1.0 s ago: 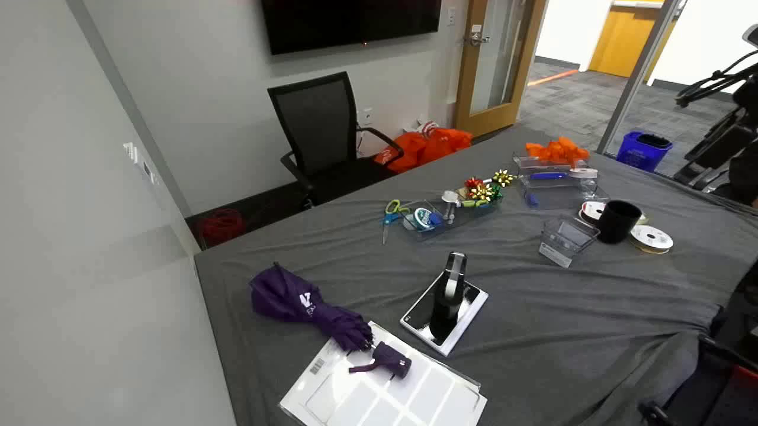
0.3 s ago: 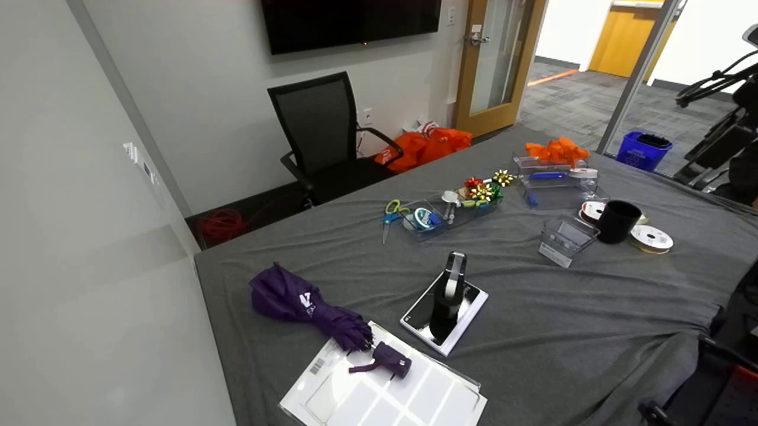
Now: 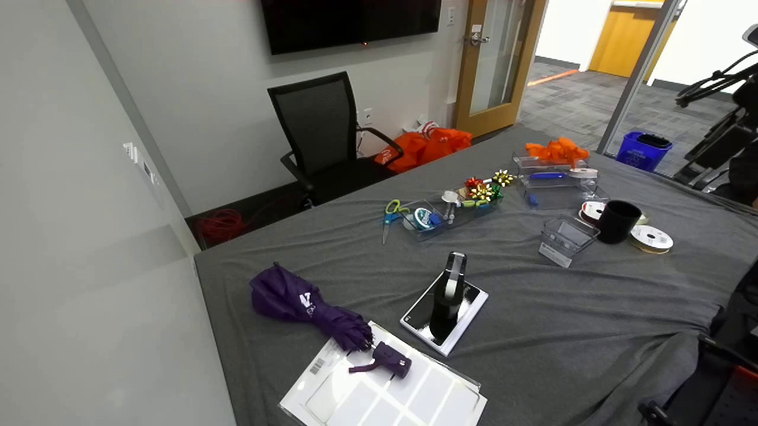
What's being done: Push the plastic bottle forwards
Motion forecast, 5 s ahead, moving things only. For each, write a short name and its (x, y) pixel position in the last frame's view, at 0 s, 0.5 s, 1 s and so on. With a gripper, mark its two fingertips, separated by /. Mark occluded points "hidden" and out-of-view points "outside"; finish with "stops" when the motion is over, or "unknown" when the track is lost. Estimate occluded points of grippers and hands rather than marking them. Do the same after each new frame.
gripper: (690, 157)/(681, 177) (690, 157)/(681, 177) (690, 157)/(681, 177) (681, 160)/(670, 177) (654, 179)/(638, 191) (632, 207)/(614, 221) (628, 218)/(611, 234) (624, 218)/(606, 233) (619, 233)/(600, 249) (611, 243)/(594, 260) (592, 242)/(578, 258)

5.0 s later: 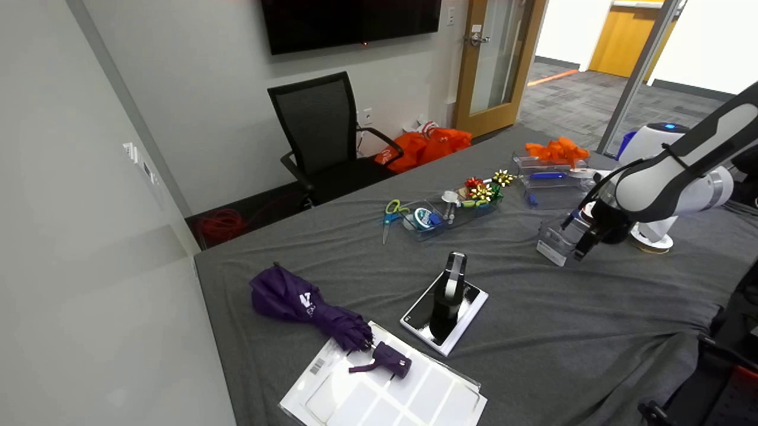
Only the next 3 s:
clear plastic container: (561, 239) (551, 233) (538, 225) (520, 212) (523, 211) (531, 215) (532, 215)
gripper: (592, 242)/(578, 258) (580, 242)/(572, 251) (561, 234)/(561, 235) (545, 220)/(545, 220) (547, 222)/(547, 222) (568, 233)/(568, 233) (581, 242)/(581, 242)

